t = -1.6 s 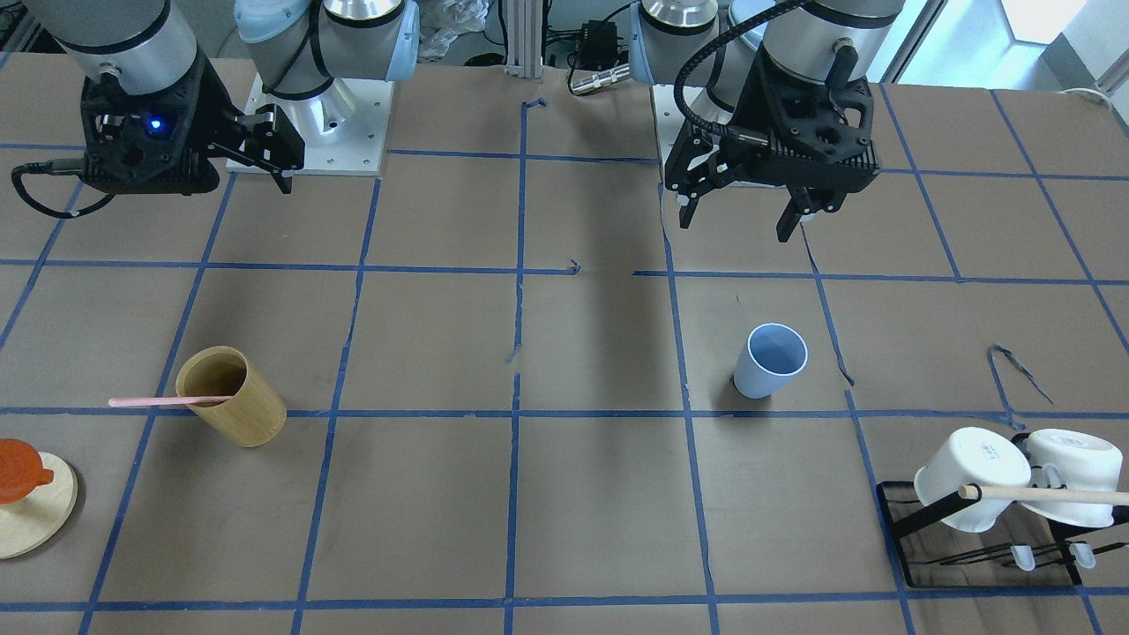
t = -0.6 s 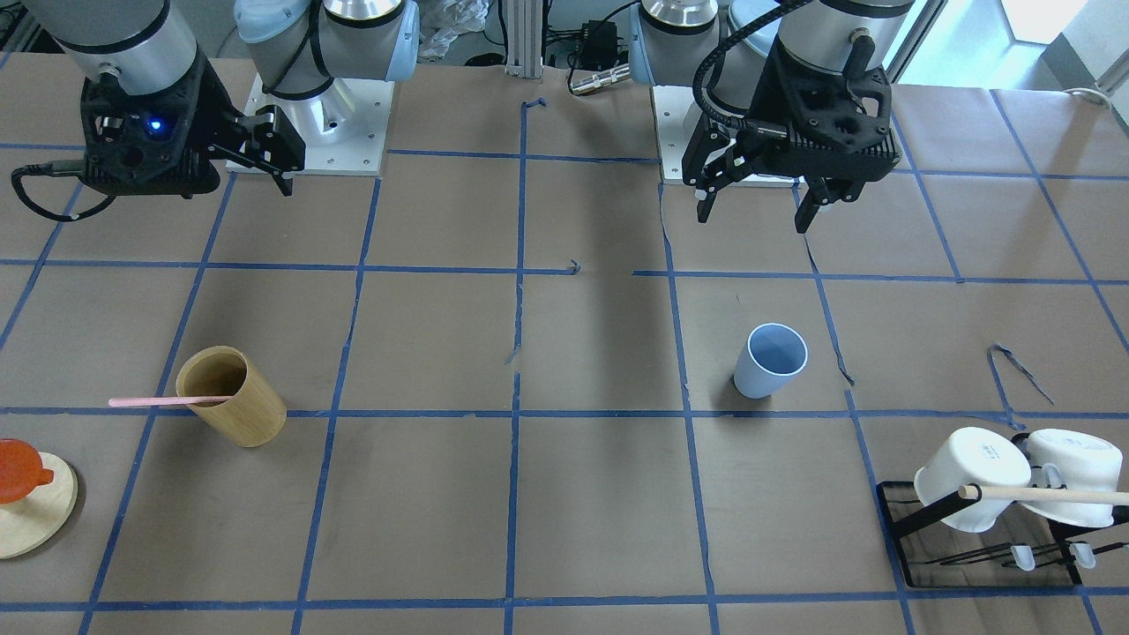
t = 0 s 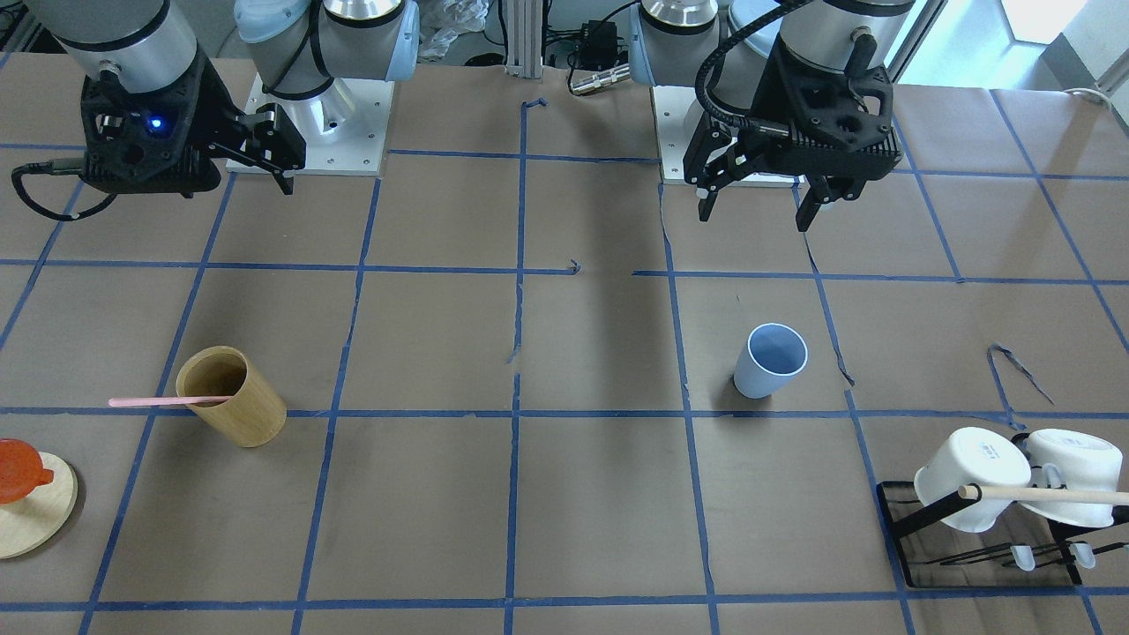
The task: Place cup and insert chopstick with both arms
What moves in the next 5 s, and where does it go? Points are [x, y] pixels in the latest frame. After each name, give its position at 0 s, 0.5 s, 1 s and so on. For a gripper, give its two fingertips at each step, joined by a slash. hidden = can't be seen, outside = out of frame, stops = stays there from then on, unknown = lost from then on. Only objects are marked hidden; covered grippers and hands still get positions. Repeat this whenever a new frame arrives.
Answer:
light blue cup: [769, 360] [769, 360] [769, 360] [769, 360] [769, 360] [769, 360] [769, 360] [769, 360] [769, 360] [769, 360] [735, 362]
robot's left gripper: [796, 225]/[707, 216] [796, 223]/[708, 214] [807, 221]/[720, 213] [810, 220]/[723, 211] [839, 230]/[756, 220] [847, 266]/[774, 255] [793, 329]/[730, 318] [777, 345]/[722, 334] [755, 353]/[738, 350] [747, 354]/[744, 353] [709, 355]/[706, 355]
robot's right gripper: [287, 189]/[197, 191] [287, 189]/[197, 191] [286, 188]/[196, 190] [286, 188]/[194, 190] [278, 213]/[185, 214] [226, 266]/[133, 260] [181, 351]/[101, 339] [198, 394]/[126, 382] [186, 407]/[130, 397] [163, 411]/[138, 406] [148, 415]/[121, 409]

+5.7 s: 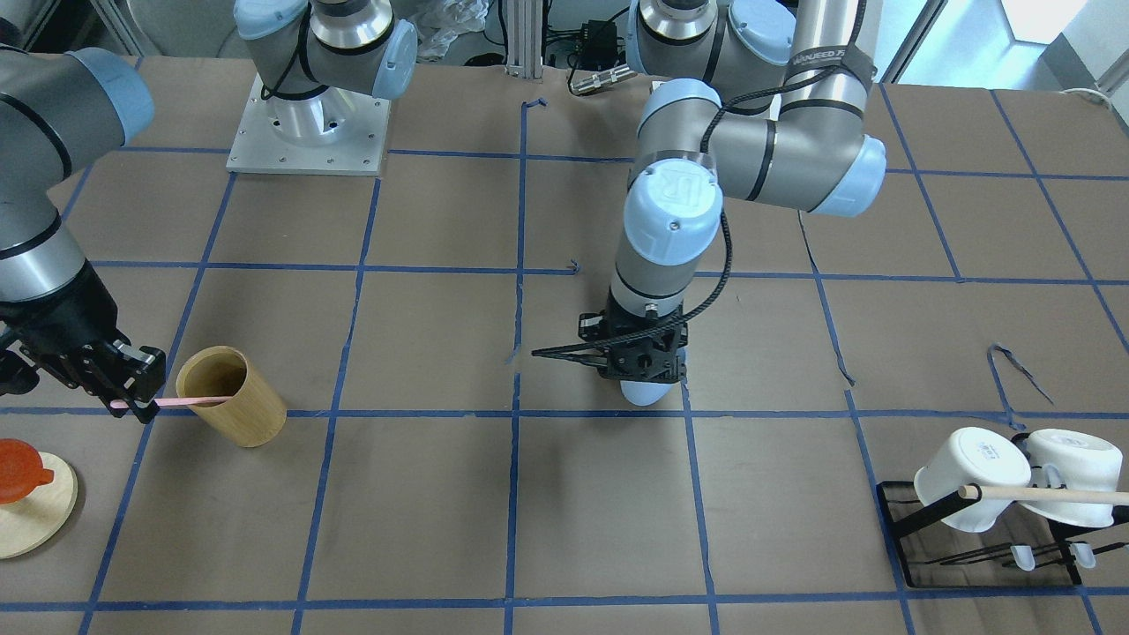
light blue cup: [649, 369] [572, 396] [539, 394] [516, 388] [508, 388] stops
pink chopstick: [187, 400] [187, 400] [189, 400] [189, 399] [175, 404] [148, 364] [122, 324] [180, 317] [272, 323] [358, 330] [404, 340]
robot's left gripper: [587, 365]/[583, 365] [534, 392]/[531, 392] [506, 393]/[503, 393] [488, 381]/[484, 381] [499, 379]/[471, 380] [519, 377]/[450, 375] [552, 395]/[480, 384] [608, 395]/[528, 377] [578, 344]/[491, 311] [617, 323]/[534, 287] [744, 242]/[659, 223]
robot's right gripper: [155, 416]/[130, 411] [154, 417]/[130, 412] [152, 416]/[134, 413] [146, 413]/[138, 411] [120, 417]/[113, 415] [97, 390]/[90, 389] [38, 327]/[30, 325] [145, 324]/[136, 322] [305, 335]/[296, 333] [325, 336]/[316, 334] [376, 343]/[367, 341]

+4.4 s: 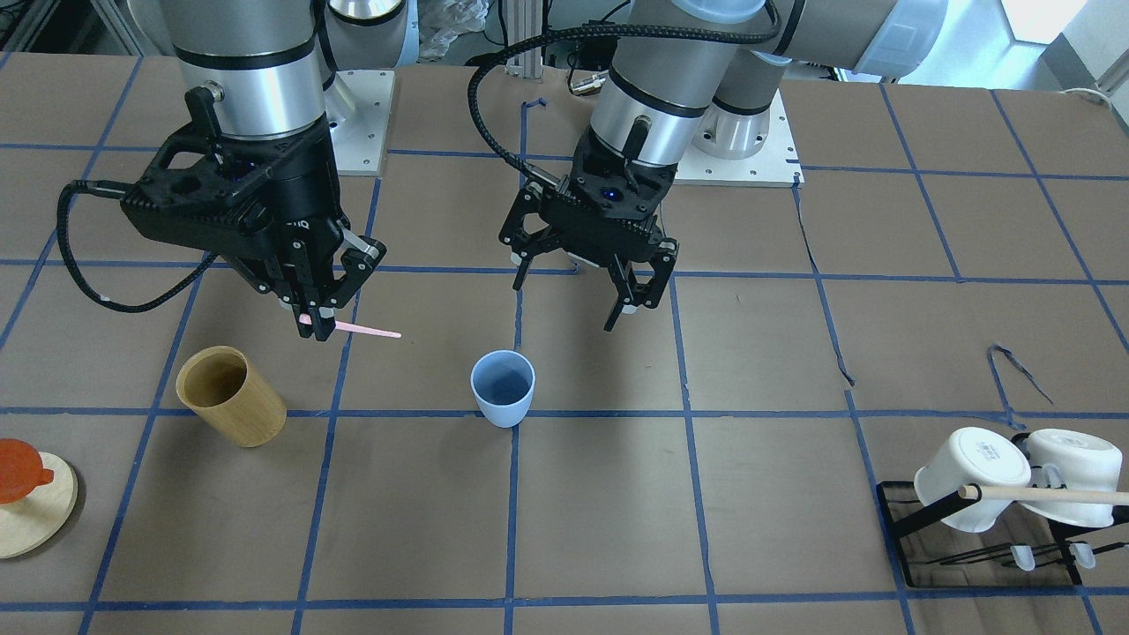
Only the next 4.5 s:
pink chopstick: [351, 328] [397, 339] [437, 346] [476, 354] [483, 372] [484, 392] stops
robot's left gripper: [607, 324]/[524, 288] [728, 257]/[642, 236] [783, 194]/[699, 185] [783, 199]/[700, 190] [787, 201]/[704, 192] [787, 204]/[705, 192] [784, 210]/[703, 197] [784, 214]/[703, 200] [784, 215]/[703, 199] [804, 227]/[726, 206]
robot's right gripper: [324, 335]/[315, 333] [367, 342]/[358, 340] [419, 348]/[411, 346] [463, 349]/[455, 347] [467, 357]/[459, 355] [474, 363]/[446, 355] [487, 354]/[405, 332] [420, 323]/[339, 297] [315, 267]/[225, 257] [306, 234]/[214, 233]

